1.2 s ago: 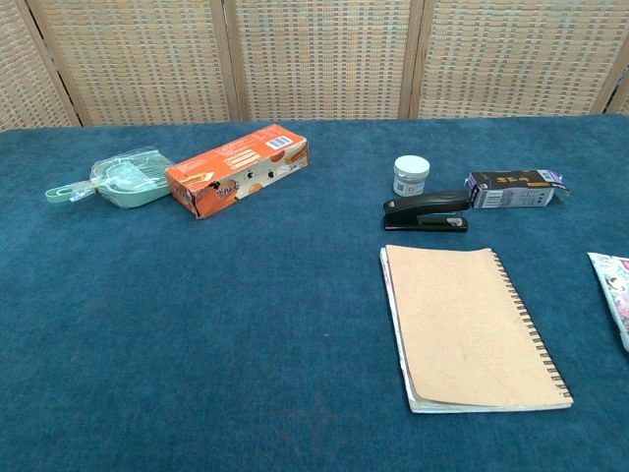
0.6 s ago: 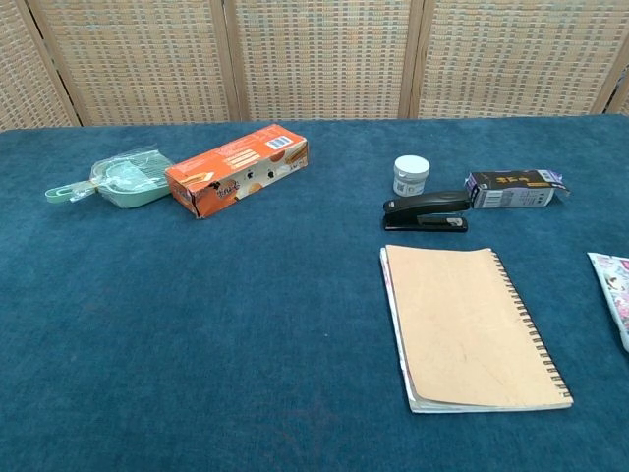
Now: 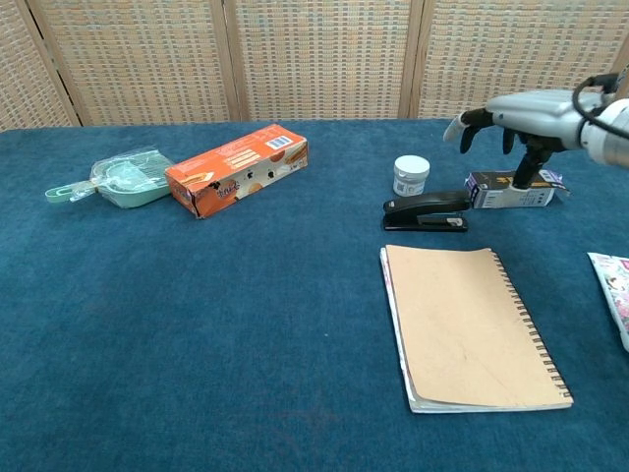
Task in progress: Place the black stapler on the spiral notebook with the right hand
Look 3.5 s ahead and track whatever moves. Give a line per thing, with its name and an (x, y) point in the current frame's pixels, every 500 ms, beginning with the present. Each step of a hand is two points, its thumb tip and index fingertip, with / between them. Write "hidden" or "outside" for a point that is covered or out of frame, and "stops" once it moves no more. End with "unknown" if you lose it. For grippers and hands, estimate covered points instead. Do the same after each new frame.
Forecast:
black stapler: (426, 211) (426, 211) (421, 207) (419, 206) (449, 247) (469, 304) (468, 310) (468, 310)
five-fingered robot hand: (514, 190)/(447, 138) (438, 228)/(404, 188) (414, 224)/(395, 194) (411, 220)/(392, 199) (449, 267)/(417, 250) (483, 321)/(434, 311) (524, 312)/(409, 288) (572, 272)/(448, 218)

